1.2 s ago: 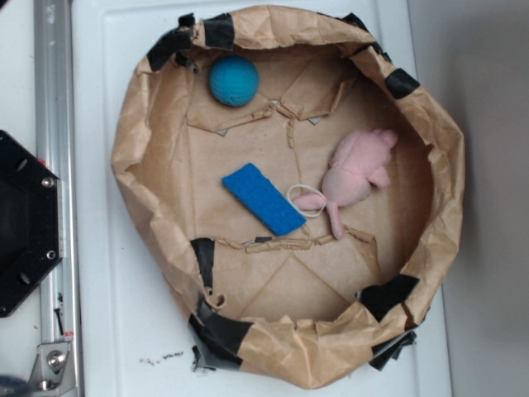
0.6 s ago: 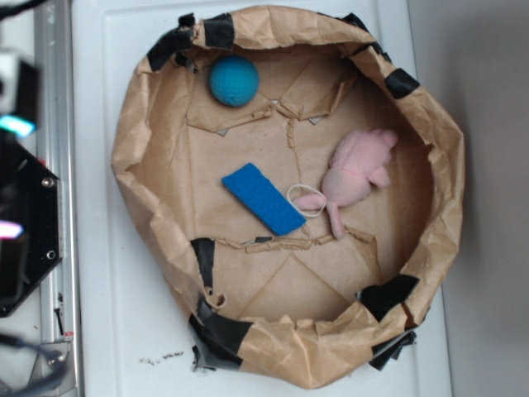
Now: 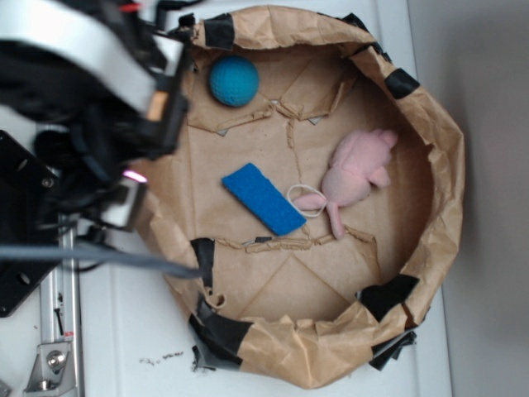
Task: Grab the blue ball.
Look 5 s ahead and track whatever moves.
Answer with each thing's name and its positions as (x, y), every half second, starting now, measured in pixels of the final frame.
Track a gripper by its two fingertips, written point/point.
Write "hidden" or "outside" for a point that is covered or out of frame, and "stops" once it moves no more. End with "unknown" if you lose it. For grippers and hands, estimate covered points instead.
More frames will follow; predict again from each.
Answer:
black robot gripper: (164, 93)/(139, 175) (240, 94)/(198, 158) (244, 89)/(200, 142) (229, 70)/(188, 119) (241, 126)/(188, 101) (245, 84)/(208, 119) (258, 61)/(215, 103) (254, 63)/(216, 98) (251, 65)/(217, 96) (271, 83)/(236, 115) (304, 114)/(269, 147)

